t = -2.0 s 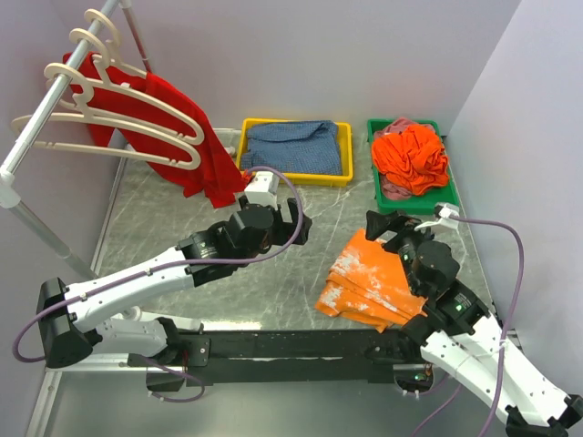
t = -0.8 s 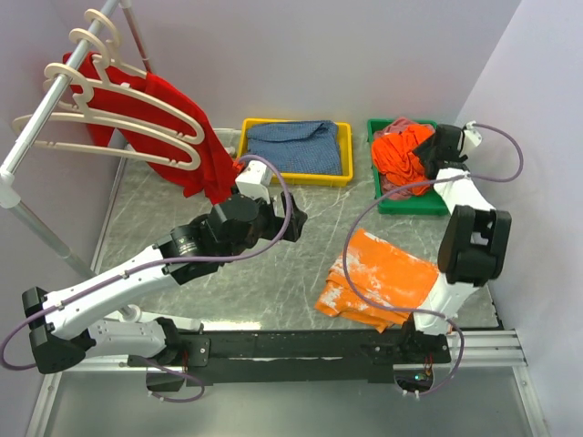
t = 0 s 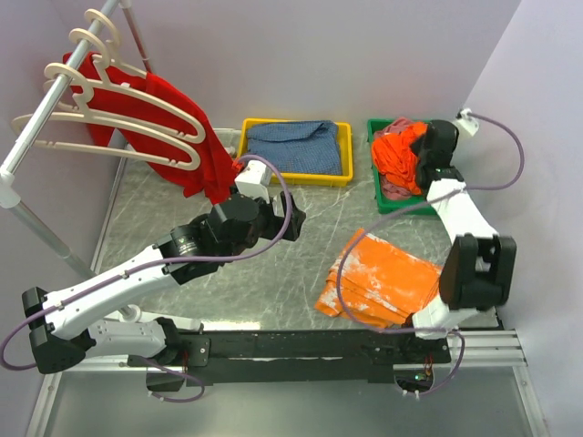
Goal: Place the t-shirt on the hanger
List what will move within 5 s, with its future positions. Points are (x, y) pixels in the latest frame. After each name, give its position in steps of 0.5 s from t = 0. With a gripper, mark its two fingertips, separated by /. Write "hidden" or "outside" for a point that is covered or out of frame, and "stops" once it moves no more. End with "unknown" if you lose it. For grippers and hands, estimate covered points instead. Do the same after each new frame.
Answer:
plain orange t-shirt: (406, 157) (422, 127) (363, 185) (291, 258) stops
robot's left gripper: (270, 207)/(303, 214) (267, 201)/(301, 207) (255, 189)/(289, 192) (232, 204)/(263, 205) (268, 242)/(295, 241) (268, 229)/(289, 225) (269, 243)/(273, 242) (265, 235)/(265, 235) (259, 226)/(259, 226) (255, 227)/(255, 227) (248, 240)/(248, 240)
robot's right gripper: (424, 139)/(424, 139) (446, 44)/(446, 44) outside (296, 177)/(315, 178) (325, 212)/(337, 213) (309, 222)/(317, 222) (302, 222)/(314, 222) (302, 223)/(314, 222) (315, 216)/(315, 216) (303, 221)/(313, 220) (313, 226)/(318, 226)

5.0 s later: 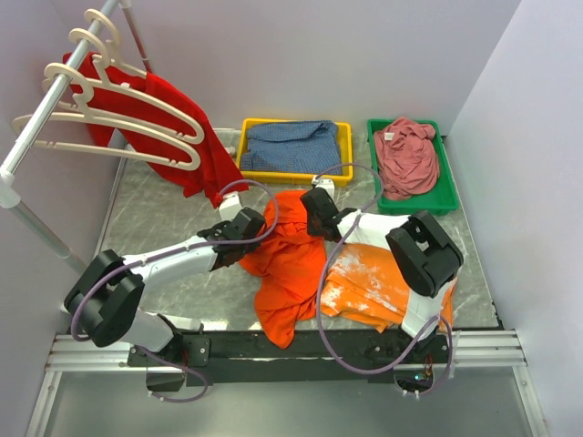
plain orange t-shirt: (288, 259) (289, 249) (293, 237) (299, 226) (302, 219) stops
cream plastic hanger: (121, 102) (121, 102) (121, 102) (121, 102) (121, 102) (121, 102) (121, 102) (121, 102) (124, 101) (127, 97) (135, 80)
robot's left gripper: (248, 240)/(248, 240) (251, 220)/(251, 220) (253, 112)/(253, 112) (263, 205)/(263, 205) (264, 247)/(264, 247) (256, 233)/(284, 236) (213, 130)/(243, 116) (170, 141)/(197, 119) (166, 132)/(186, 108) (174, 112)/(179, 103) (182, 108)/(184, 104)
robot's right gripper: (313, 226)/(318, 226) (322, 202)/(323, 202) (350, 114)/(351, 115) (345, 213)/(351, 215) (324, 246)/(340, 249) (328, 220)/(347, 224) (335, 215)/(354, 221) (334, 216)/(353, 221) stops

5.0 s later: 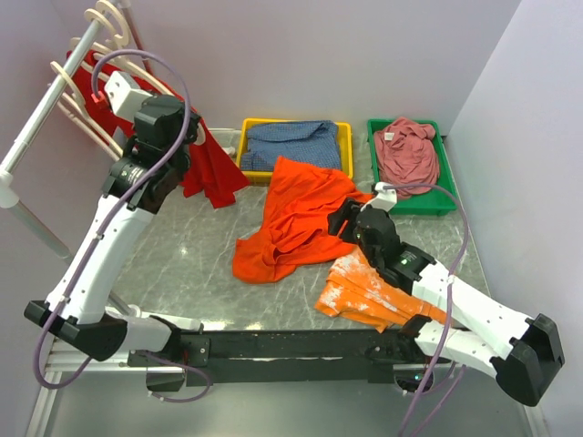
cream plastic hanger: (134, 79) (153, 95) (176, 110) (226, 126) (292, 144) (295, 194) (287, 240) (284, 262) (286, 260) stops
robot's left gripper: (181, 108)/(183, 104) (199, 124)/(202, 121) (228, 151)/(232, 148) (264, 172)/(269, 170) (287, 192)/(291, 194) (253, 283)/(256, 284) (238, 303)/(240, 305) (235, 307)/(237, 309) (238, 301)/(240, 303) stops
robot's right gripper: (330, 215)/(350, 220) (328, 213)/(349, 217) (327, 214)/(348, 218) (328, 207)/(349, 211) (335, 212)/(353, 216) (323, 230)/(340, 233) (317, 226)/(334, 228) (320, 226)/(333, 228) (323, 229)/(332, 230) (326, 225)/(328, 225) (324, 221)/(331, 222)

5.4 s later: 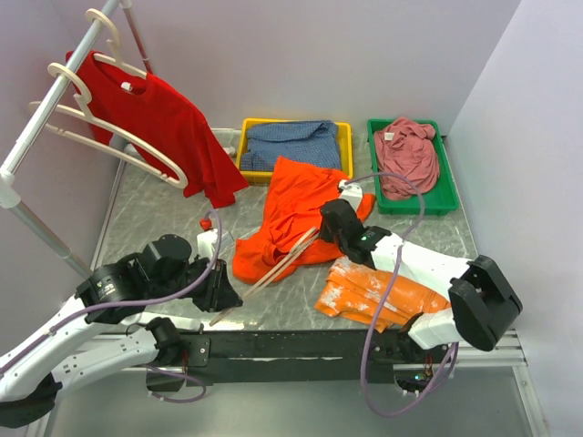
cream plastic hanger: (289, 259) (289, 260) (295, 242) (307, 238) (318, 235) (321, 237) stops
robot's left gripper: (239, 299)/(242, 301) (240, 300)/(242, 302) (242, 290)/(244, 292) (265, 275)/(267, 277) (281, 260)/(283, 262) (285, 262)/(287, 263) (286, 264)/(288, 265) (285, 263)/(286, 264) stops
robot's right gripper: (322, 226)/(331, 227) (326, 231)/(326, 231) (326, 208)/(326, 208) (333, 208)/(333, 208) (337, 213)/(337, 213) (334, 227)/(346, 227) (321, 220)/(335, 216) (326, 213)/(339, 209) (320, 220)/(331, 214) (313, 209)/(325, 202) (318, 216)/(331, 211)

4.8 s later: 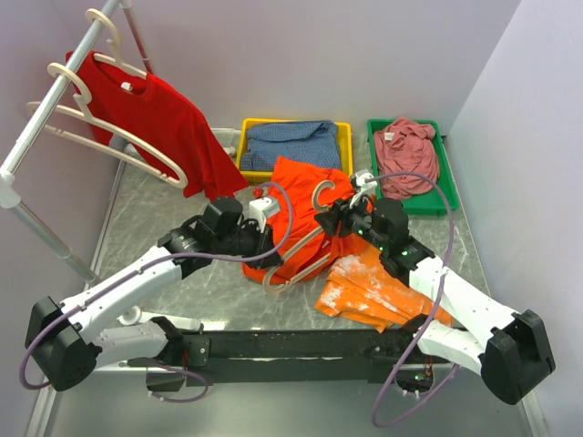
cream plastic hanger: (321, 239) (323, 239) (326, 239) (328, 239) (329, 239) (329, 239) (328, 239) (328, 239) (329, 238) (336, 228) (338, 214)
robot's left gripper: (281, 261)/(282, 262) (285, 262)/(286, 263) (283, 256)/(290, 261) (265, 250)/(276, 251) (276, 260)/(291, 261) (282, 260)/(295, 260) (283, 263)/(288, 263) (277, 267)/(294, 267) (287, 266)/(287, 266) (274, 248)/(274, 248) (262, 245)/(262, 245)
robot's right gripper: (315, 215)/(327, 209) (315, 215)/(326, 210) (327, 214)/(331, 212) (331, 216)/(335, 214) (332, 216)/(336, 214) (331, 216)/(335, 214) (330, 216)/(335, 215) (331, 216)/(335, 215) (331, 216)/(336, 214) (344, 205)/(349, 204) (348, 189)/(353, 188)

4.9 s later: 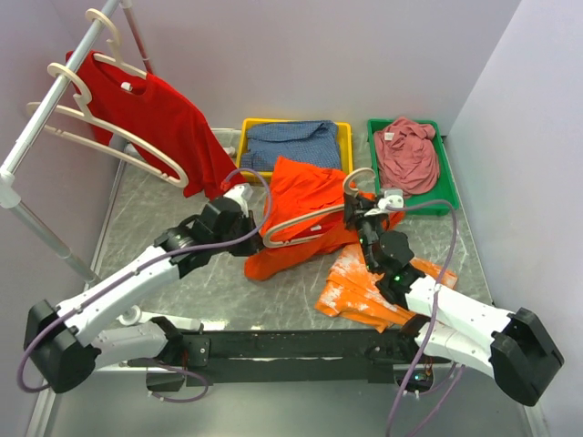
plain orange t-shirt: (312, 218) (315, 215) (328, 192) (332, 165) (300, 226) (309, 219) (319, 222) (308, 241) (304, 239) stops
cream plastic hanger: (337, 216) (342, 209) (351, 162) (369, 123) (324, 167) (337, 160) (352, 146) (322, 168) (314, 172) (312, 170) (303, 173)
robot's left gripper: (265, 245)/(265, 245) (257, 235)/(257, 235) (267, 188)/(267, 188) (270, 115)/(270, 115) (288, 185)/(292, 187) (252, 162)/(273, 183) (248, 154)/(265, 177) (283, 211)/(288, 222) (283, 228)/(285, 234) (290, 225)/(291, 227) (294, 227)/(295, 226)
robot's right gripper: (348, 192)/(353, 191) (348, 186)/(354, 186) (348, 136)/(354, 136) (369, 94)/(377, 92) (310, 146)/(316, 144) (335, 134)/(341, 132) (355, 108)/(361, 102) (302, 155)/(305, 150) (303, 149)/(306, 144) (300, 147)/(304, 142) (289, 151)/(292, 146)

